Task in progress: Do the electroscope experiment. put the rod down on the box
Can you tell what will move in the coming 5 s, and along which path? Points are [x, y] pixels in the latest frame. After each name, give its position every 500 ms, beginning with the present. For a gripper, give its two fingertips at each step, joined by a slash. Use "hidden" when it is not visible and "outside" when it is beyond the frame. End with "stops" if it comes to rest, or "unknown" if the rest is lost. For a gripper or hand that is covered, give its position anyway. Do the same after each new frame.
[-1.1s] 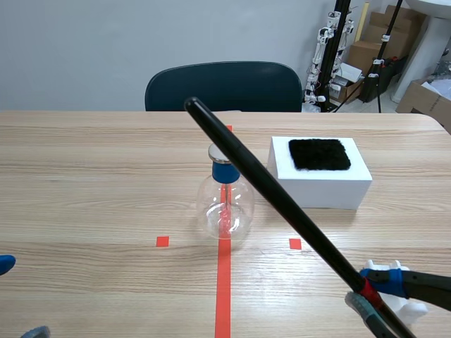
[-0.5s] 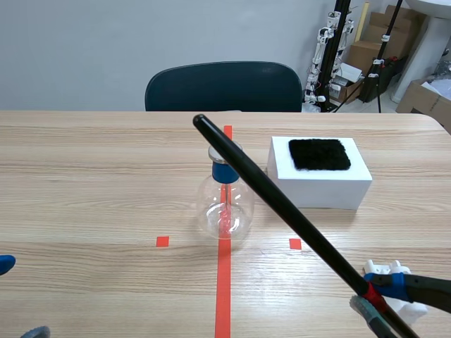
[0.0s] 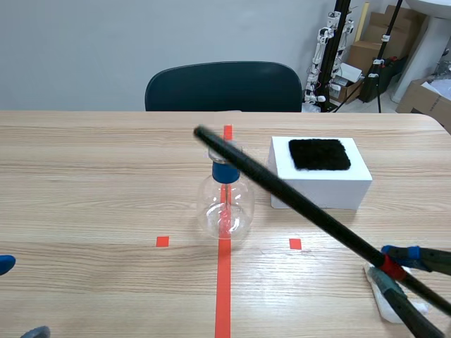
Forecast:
black rod with red band: [366, 251] [383, 250] [362, 239] [352, 282] [343, 297] [340, 301] [342, 304] [342, 308] [338, 289] [335, 277] [334, 281]
robot's right gripper: [374, 267]/[382, 255] [380, 258]/[382, 247] [362, 253]/[360, 242] [354, 288]/[352, 278] [346, 299]/[344, 289] [349, 303]/[346, 294] [357, 312]/[354, 303] [359, 322]/[354, 305] outside/[345, 289] outside/[342, 279] outside/[341, 272]

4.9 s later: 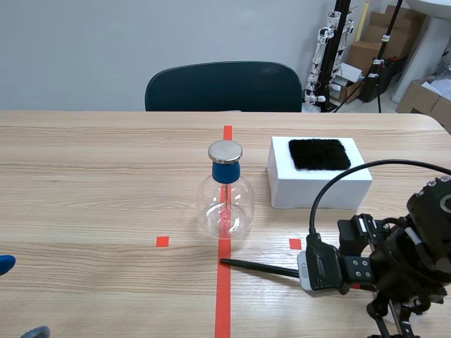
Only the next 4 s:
black rod with red band: [335, 280] [333, 289] stops
robot's right gripper: outside/[342, 272] [360, 325]/[350, 252] [323, 288]/[326, 206] [288, 283]/[305, 199] [288, 284]/[306, 200] [288, 283]/[305, 199] [288, 283]/[305, 200] [286, 280]/[304, 196] [283, 275]/[302, 191]

